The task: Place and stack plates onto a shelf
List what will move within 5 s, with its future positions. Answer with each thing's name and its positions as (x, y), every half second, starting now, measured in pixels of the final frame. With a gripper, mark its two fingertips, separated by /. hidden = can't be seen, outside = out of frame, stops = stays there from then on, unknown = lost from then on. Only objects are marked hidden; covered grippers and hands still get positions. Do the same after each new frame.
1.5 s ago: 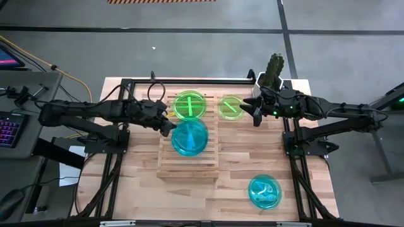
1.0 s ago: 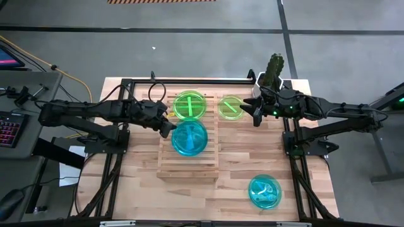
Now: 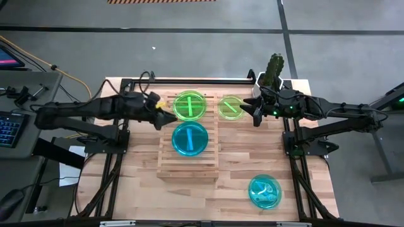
translucent blue plate: (264, 192) (264, 192) (264, 192) (264, 192) (264, 192) (264, 192) (264, 192) (264, 192) (261, 190) (257, 189) (249, 181)
robot's left gripper: (175, 117)/(177, 119) (153, 80)/(153, 86) (157, 83)/(157, 89) stops
robot's right gripper: (240, 106)/(243, 101) (239, 99)/(241, 95) (239, 98)/(241, 94) (238, 102)/(239, 98) (266, 153)/(269, 149) (267, 177)/(271, 174) (269, 176)/(273, 172) (267, 180)/(271, 176) (271, 178)/(272, 178) (268, 178)/(268, 178) (266, 177)/(266, 177)

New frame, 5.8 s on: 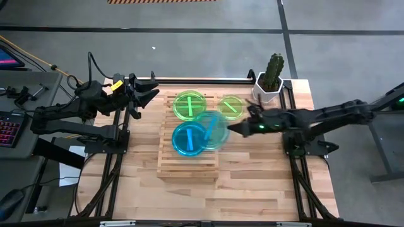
translucent blue plate: (210, 130) (190, 136) (190, 137) (190, 137) stops
robot's right gripper: (229, 127)/(229, 127) (207, 129)/(207, 129) (207, 129)/(207, 129) (204, 129)/(205, 128) (202, 131)/(205, 129) (216, 121)/(219, 117) (229, 108)/(232, 102) (242, 110)/(249, 108) (243, 119)/(248, 121) (240, 111)/(245, 114) (238, 111)/(241, 114)

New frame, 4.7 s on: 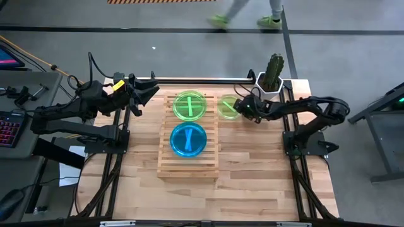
translucent green plate: (230, 107) (229, 106) (231, 98) (233, 90) (222, 88) (200, 94) (193, 100) (190, 105) stops
robot's left gripper: (158, 82)/(159, 87) (158, 82)/(159, 87) (158, 82)/(159, 87) (158, 82)/(159, 87) (158, 82)/(159, 87) (158, 82)/(159, 87) (158, 82)/(159, 87) (158, 82)/(159, 87) (158, 83)/(159, 87) (158, 89)/(159, 95) (168, 122)/(168, 122)
robot's right gripper: (237, 111)/(242, 114) (240, 112)/(240, 113) (249, 106)/(249, 106) (257, 103)/(257, 103) (238, 86)/(238, 86) (216, 87)/(216, 87) (207, 96)/(207, 96) (206, 96)/(206, 96) (201, 99)/(204, 99) (217, 95)/(222, 92) (234, 99)/(236, 93)

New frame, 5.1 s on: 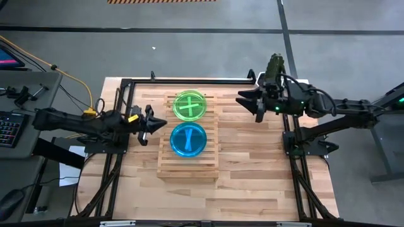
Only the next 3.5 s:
robot's right gripper: (236, 99)/(238, 93) (242, 109)/(244, 104) (252, 127)/(252, 126) (251, 129)/(251, 129) stops

